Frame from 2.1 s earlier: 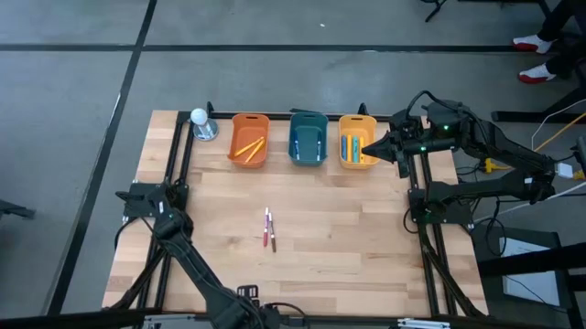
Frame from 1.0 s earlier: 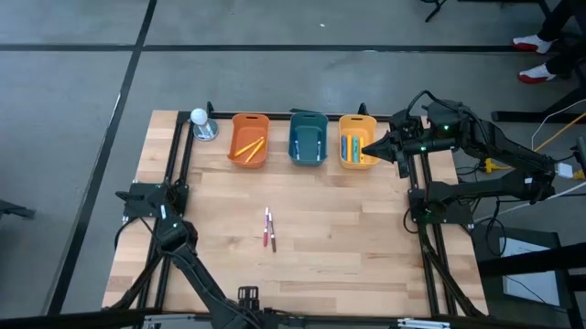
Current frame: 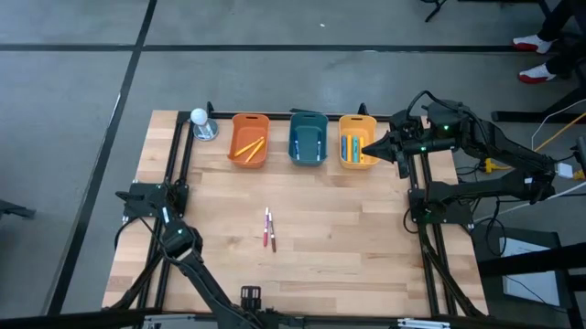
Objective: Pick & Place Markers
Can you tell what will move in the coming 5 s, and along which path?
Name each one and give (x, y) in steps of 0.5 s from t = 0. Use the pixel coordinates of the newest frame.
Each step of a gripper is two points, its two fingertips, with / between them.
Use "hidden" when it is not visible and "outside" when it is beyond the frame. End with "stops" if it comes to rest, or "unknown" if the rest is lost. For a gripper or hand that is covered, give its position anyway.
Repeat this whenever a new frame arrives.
green marker: hidden hidden hidden hidden hidden hidden hidden hidden (284, 227) (280, 203) (268, 188)
robot's left gripper: (254, 309)/(253, 325) (254, 306)/(253, 321) (253, 303)/(251, 318) (253, 308)/(252, 315) (250, 310)/(250, 315) (248, 296)/(248, 301) (255, 292)/(254, 296) (272, 265)/(272, 270) (281, 225)/(282, 230) (278, 202)/(280, 207) (268, 188)/(270, 192)

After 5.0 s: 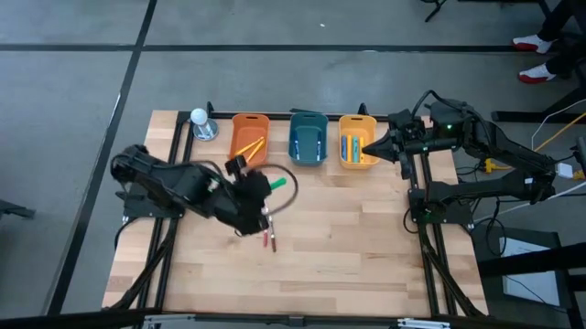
green marker: (268, 188) (275, 163) (290, 141) (300, 125) (305, 125) stops
robot's left gripper: (268, 188)/(270, 192) (276, 161)/(278, 166) (295, 140)/(296, 145) (304, 124)/(305, 129) (310, 127)/(310, 132) (310, 128)/(310, 133) (309, 124)/(310, 129) stops
robot's right gripper: (362, 151)/(362, 151) (361, 146)/(361, 146) (361, 139)/(361, 139) (354, 133)/(354, 133) (334, 127)/(333, 126) (336, 118)/(335, 108) (321, 123)/(319, 107) (312, 120)/(311, 104) (302, 123)/(300, 106) (301, 119)/(301, 113) (301, 120)/(301, 116)

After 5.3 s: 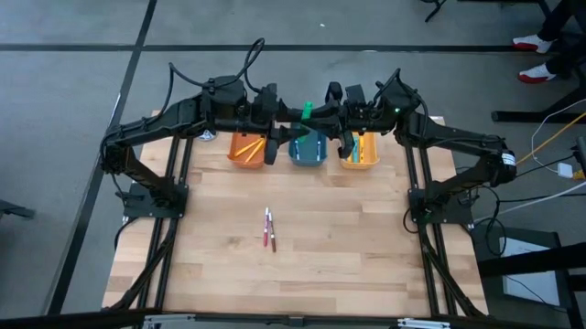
green marker: (305, 122) (305, 123) (319, 114) (326, 106) (334, 98) (345, 90) (362, 79) (375, 71) (374, 81) (370, 96) (365, 115)
robot's left gripper: (309, 119)/(309, 131) (308, 114)/(310, 132) (307, 116)/(309, 135) (301, 122)/(301, 131) (294, 129)/(294, 129) (291, 128)/(291, 128) (290, 127)/(290, 127) (289, 121)/(289, 121) stops
robot's right gripper: (301, 120)/(301, 116) (302, 122)/(301, 118) (316, 112)/(315, 108) (326, 101)/(327, 96) (330, 93)/(331, 90) (341, 90)/(344, 87) (359, 71)/(362, 69) (373, 64)/(377, 62) (371, 76)/(374, 74) (366, 93)/(370, 91) (361, 112)/(364, 110)

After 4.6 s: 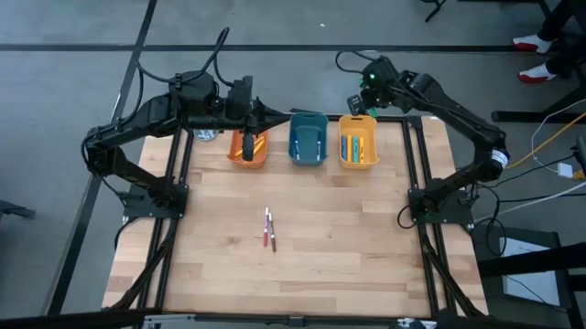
green marker: (369, 100) (365, 119) (362, 135) (361, 142) (360, 147) stops
robot's right gripper: (365, 96)/(368, 95) (361, 116)/(364, 115) (360, 133)/(363, 132) (358, 142)/(362, 142) (359, 141)/(364, 141) (359, 141)/(365, 141) (358, 140)/(363, 140) (361, 132)/(361, 132) (358, 124)/(358, 124) (359, 139)/(359, 139) (363, 166)/(363, 165)

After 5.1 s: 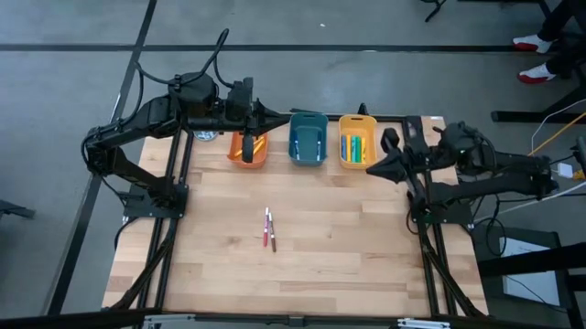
robot's left gripper: (289, 119)/(289, 119) (289, 119)/(289, 119) (289, 119)/(289, 119) (290, 118)/(290, 118) (290, 118)/(290, 118) (289, 119)/(290, 120) (280, 134)/(281, 143) (269, 161)/(270, 173) (257, 181)/(260, 190) (254, 195)/(262, 201) (260, 204)/(271, 208)
robot's right gripper: (365, 171)/(365, 171) (369, 178)/(369, 178) (387, 168)/(387, 168) (405, 160)/(405, 160) (414, 157)/(414, 156) stops

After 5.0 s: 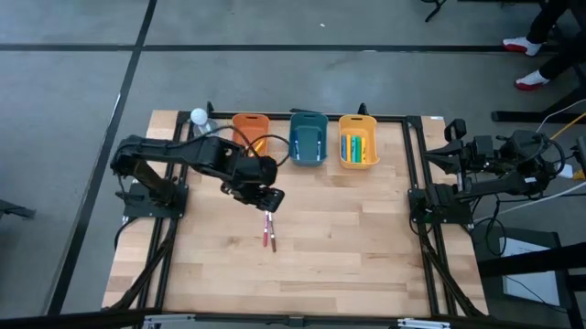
robot's left gripper: (260, 204)/(271, 208) (256, 210)/(268, 214) (256, 219)/(268, 221) (256, 228)/(268, 230) (259, 221)/(271, 223) (261, 216)/(272, 219) (262, 211)/(273, 215) (256, 213)/(268, 216) (259, 220)/(270, 222) (259, 224)/(270, 226) (256, 224)/(267, 226)

